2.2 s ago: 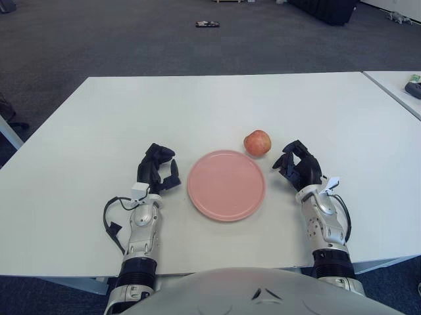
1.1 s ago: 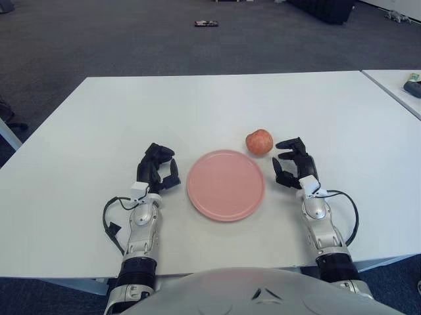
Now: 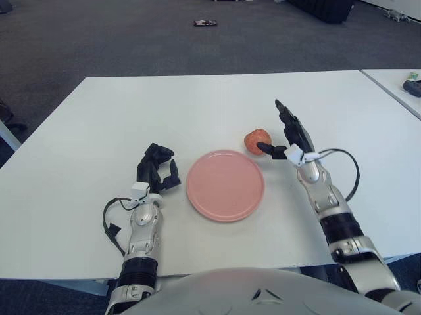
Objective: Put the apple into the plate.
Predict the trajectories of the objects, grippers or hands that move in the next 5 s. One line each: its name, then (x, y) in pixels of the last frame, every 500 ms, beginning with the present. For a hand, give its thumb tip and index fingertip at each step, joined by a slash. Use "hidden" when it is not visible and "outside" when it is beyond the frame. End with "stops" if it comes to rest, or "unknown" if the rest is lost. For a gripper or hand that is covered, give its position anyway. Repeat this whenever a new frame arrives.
red apple: (258, 142) (258, 142) (257, 140) (260, 136) (263, 134) (266, 134) (267, 134) (268, 133) (266, 131) (264, 128) (260, 124)
right robot hand: (257, 144)/(276, 100) (249, 147)/(258, 102) (246, 147)/(249, 106) (251, 147)/(250, 112) (256, 148)/(254, 117) (261, 148)/(259, 121) (262, 148)/(263, 122) (262, 147)/(264, 120) (260, 144)/(264, 118) (256, 138)/(264, 116) (252, 131)/(263, 113)

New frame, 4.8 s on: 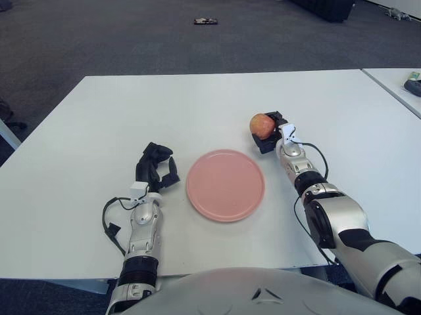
red apple: (262, 126) (259, 122) (252, 127) (242, 143) (240, 162) (238, 177) (239, 177) (238, 178) (233, 175) (218, 176) (216, 168)
right robot hand: (253, 135)/(264, 115) (252, 129)/(260, 111) (250, 138)/(246, 116) (244, 160)/(228, 132) (246, 181)/(222, 153) (248, 197)/(219, 169) (247, 197)/(222, 168) (247, 198)/(221, 169) (241, 198)/(217, 163) (233, 194)/(208, 146) (234, 189)/(217, 127)

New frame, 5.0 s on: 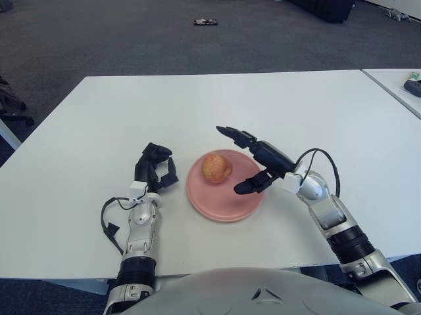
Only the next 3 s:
red apple: (216, 168) (222, 179) (231, 190) (231, 188) (224, 182) stops
right robot hand: (234, 189)/(217, 127) (247, 172)/(237, 114) (272, 148)/(268, 103) (272, 140)/(284, 129) (280, 153)/(293, 140) (280, 157)/(292, 143) (280, 161)/(292, 146)

